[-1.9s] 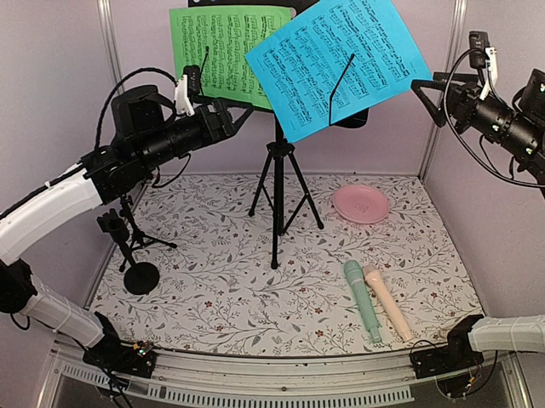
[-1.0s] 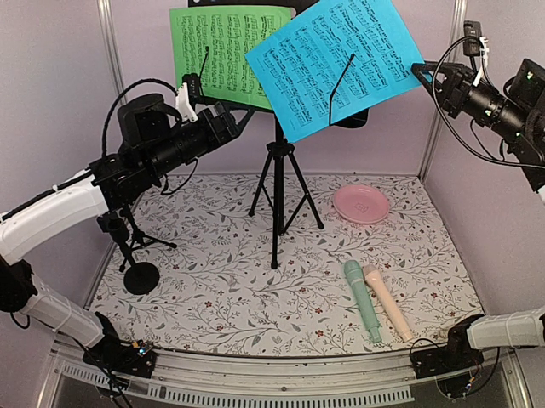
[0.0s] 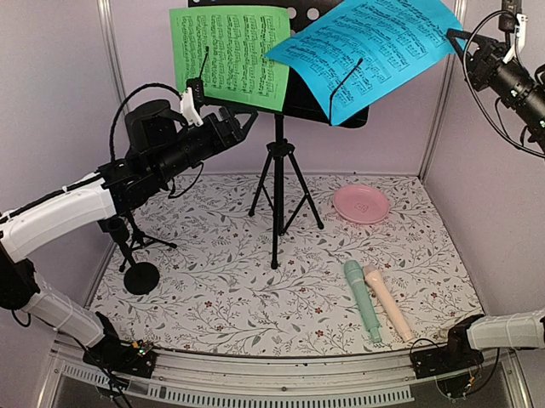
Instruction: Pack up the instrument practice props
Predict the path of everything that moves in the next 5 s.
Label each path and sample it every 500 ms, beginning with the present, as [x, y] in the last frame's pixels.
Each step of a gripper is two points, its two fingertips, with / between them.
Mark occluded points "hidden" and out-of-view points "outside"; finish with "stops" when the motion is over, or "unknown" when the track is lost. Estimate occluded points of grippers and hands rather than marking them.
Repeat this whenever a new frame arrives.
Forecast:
blue sheet music: [364, 51] [432, 71] [437, 94] [425, 161] [401, 244] [402, 240] [400, 246] stops
robot's left gripper: [234, 124]/[255, 112] [236, 126]/[256, 114] [228, 131]/[248, 120] [230, 138]/[250, 127] [228, 153]/[249, 144] [215, 156]/[242, 152] [153, 103]/[171, 106] [156, 85]/[153, 88] [189, 66]/[186, 70] [182, 65]/[183, 66] [171, 58]/[171, 58]
robot's right gripper: [450, 32]/[450, 32] [510, 56]/[510, 56] [495, 114]/[495, 114] [489, 163]/[489, 163] [453, 228]/[453, 228] [442, 227]/[450, 231] [438, 190]/[459, 201] [438, 168]/[456, 179] [439, 171]/[455, 183] [437, 179]/[453, 192] [436, 180]/[451, 193]

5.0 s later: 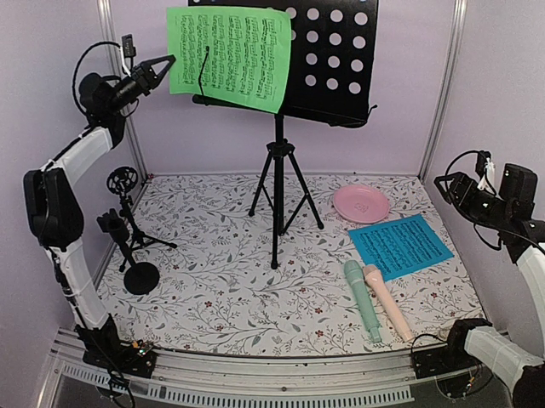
green sheet music: [229, 56] [176, 56] [163, 80] [176, 137] [186, 186] [233, 265] [250, 304] [250, 319] [250, 334] stops
robot's left gripper: [172, 58]/[172, 58] [119, 55]/[119, 55] [101, 88]/[101, 88] [169, 177]/[169, 177] [206, 226]/[206, 226] [235, 287]/[235, 287] [208, 302]/[208, 302] [189, 297]/[214, 309] [181, 274]/[213, 283] [179, 264]/[212, 274] [180, 256]/[211, 267]
robot's right gripper: [436, 180]/[452, 193] [433, 180]/[448, 193] [430, 176]/[444, 188] [424, 174]/[437, 185] [424, 167]/[435, 178] [403, 168]/[411, 174] [367, 174]/[375, 164] [325, 177]/[337, 165] [296, 165]/[316, 153] [300, 172]/[322, 161] [297, 169]/[319, 164]

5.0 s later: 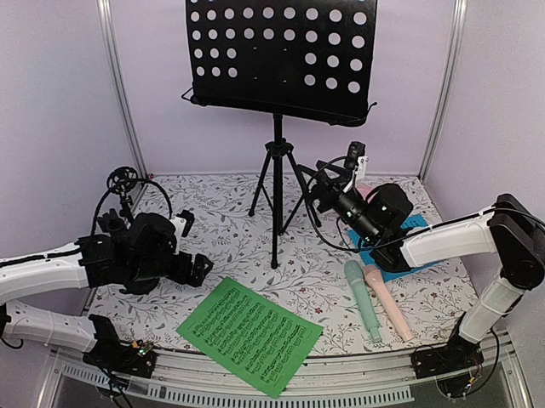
robot's left gripper: [180, 254]/[211, 265] [183, 230]/[215, 238] [191, 226]/[224, 234] [196, 230]/[228, 234] [205, 223]/[237, 230] [212, 217]/[243, 228] [216, 205]/[246, 218] [216, 195]/[249, 206] [246, 196]/[275, 203] [246, 208]/[273, 214] [240, 233]/[264, 240]
robot's right gripper: [297, 168]/[317, 164] [298, 175]/[313, 168] [314, 180]/[328, 169] [298, 159]/[312, 155] [268, 147]/[287, 148] [260, 156]/[282, 155] [255, 195]/[284, 173] [305, 176]/[331, 147] [289, 138]/[320, 107] [257, 159]/[276, 122] [241, 137]/[256, 99]

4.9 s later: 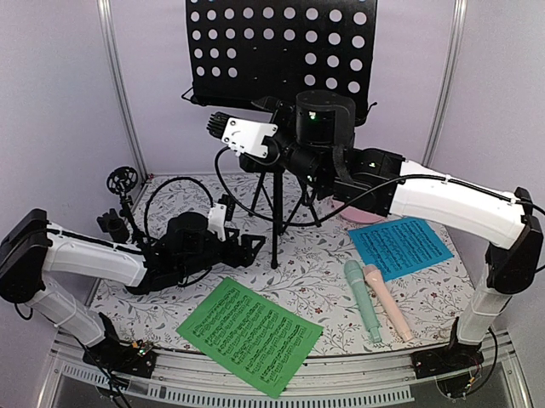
black perforated music stand: [279, 110] [280, 109] [281, 107] [282, 107] [283, 106] [286, 105] [291, 98] [296, 82] [298, 74] [299, 71] [301, 77]
robot's left gripper: [239, 232]/[264, 239] [244, 234]/[268, 241] [250, 240]/[273, 248] [266, 202]/[291, 211] [273, 191]/[287, 197] [279, 192]/[283, 194] [278, 184]/[282, 186] [274, 166]/[277, 169] [273, 163]/[277, 166] [271, 159]/[275, 162] [275, 168]/[279, 171]
robot's right gripper: [242, 142]/[257, 103] [269, 117]/[280, 92] [274, 106]/[275, 103] [271, 106]/[272, 104] [272, 105]/[272, 103] [273, 104]/[274, 102] [278, 96]/[279, 95] [283, 76]/[284, 76] [284, 73]/[284, 73] [283, 68]/[283, 67] [284, 75]/[284, 74]

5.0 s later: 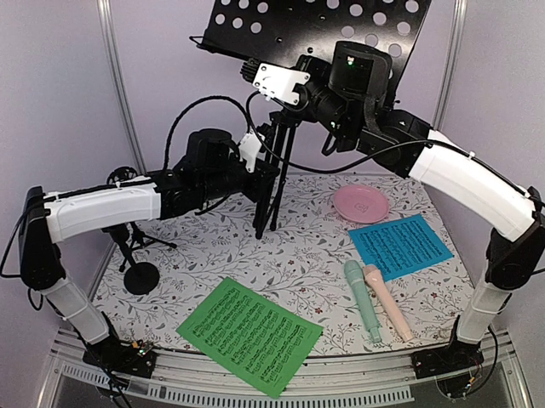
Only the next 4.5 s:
black perforated music stand: [301, 76] [307, 98] [316, 96] [300, 183] [292, 222] [284, 238] [249, 241] stops
robot's left gripper: [275, 167]/[279, 169] [252, 181]/[254, 183] [258, 172]/[259, 172] [233, 242]/[235, 242] [235, 268]/[237, 268] [240, 238]/[244, 239] [232, 180]/[232, 180] [219, 185]/[237, 187] [174, 171]/[208, 174] [138, 164]/[174, 165]
robot's right gripper: [283, 73]/[283, 73] [303, 79]/[304, 79] [320, 76]/[320, 76] [301, 174]/[301, 173] [299, 211]/[299, 211] [299, 218]/[299, 218] [258, 217]/[260, 216] [252, 181]/[274, 172] [349, 144]/[379, 139] [390, 184]/[418, 190]

